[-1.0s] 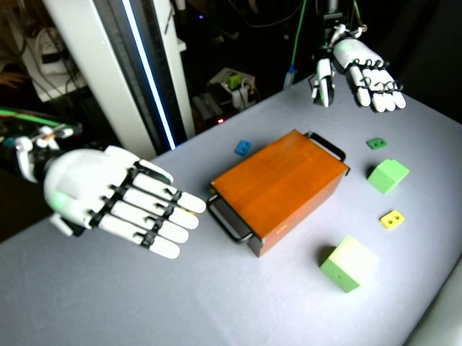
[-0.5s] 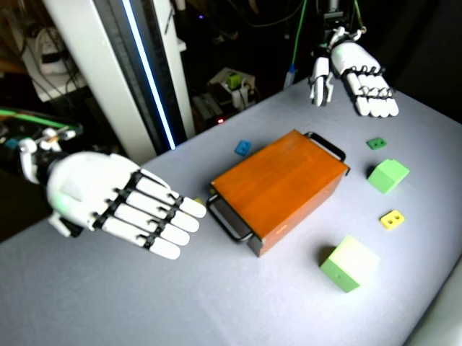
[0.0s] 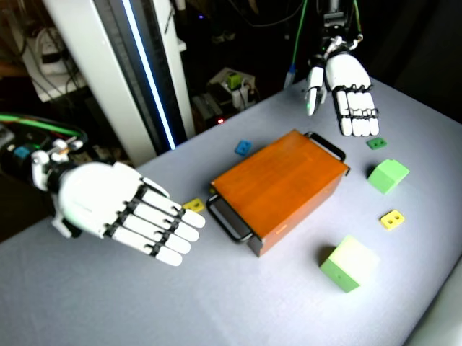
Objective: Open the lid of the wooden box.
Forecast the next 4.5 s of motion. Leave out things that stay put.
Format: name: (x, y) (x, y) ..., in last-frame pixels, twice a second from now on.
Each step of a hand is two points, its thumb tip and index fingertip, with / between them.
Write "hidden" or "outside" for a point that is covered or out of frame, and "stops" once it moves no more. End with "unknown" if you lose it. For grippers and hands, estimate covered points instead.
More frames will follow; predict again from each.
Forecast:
wooden box lid with black handles: (279, 182) (279, 182) (279, 182) (279, 182) (279, 182) (282, 179) (288, 181) (303, 187) (327, 216) (338, 248)
left white robot hand: (168, 197)/(203, 223) (167, 205)/(203, 231) (175, 211)/(211, 237) (187, 208)/(222, 234) (193, 205)/(229, 232) (195, 202)/(230, 226) (195, 197)/(233, 222) (200, 196)/(241, 222) (209, 207)/(254, 234) (214, 218)/(261, 246)
right white robot hand: (310, 114)/(347, 134) (309, 120)/(342, 142) (303, 125)/(333, 150) (297, 127)/(326, 151) (297, 128)/(324, 151) (295, 125)/(324, 146) (299, 122)/(331, 142) (312, 123)/(347, 139) (330, 132)/(372, 143) (339, 140)/(385, 149)

